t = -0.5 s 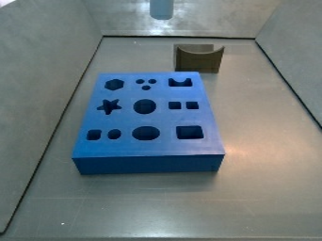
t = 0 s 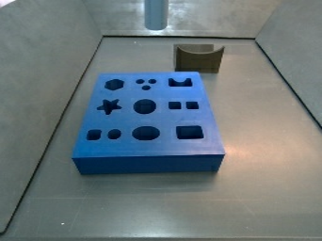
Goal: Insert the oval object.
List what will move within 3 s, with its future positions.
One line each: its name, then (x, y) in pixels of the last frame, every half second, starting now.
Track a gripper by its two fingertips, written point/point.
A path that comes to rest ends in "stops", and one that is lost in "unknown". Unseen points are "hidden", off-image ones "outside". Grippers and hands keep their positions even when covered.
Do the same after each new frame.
gray-blue oval peg: (156, 12) (153, 46) (150, 76) (148, 86) (147, 88) (145, 99) (144, 107)
gripper: outside (170, 26)/(143, 20) (165, 80)/(147, 69) (159, 89)/(150, 75) (153, 93)/(153, 77) (147, 108)/(151, 91) (150, 112)/(154, 96)

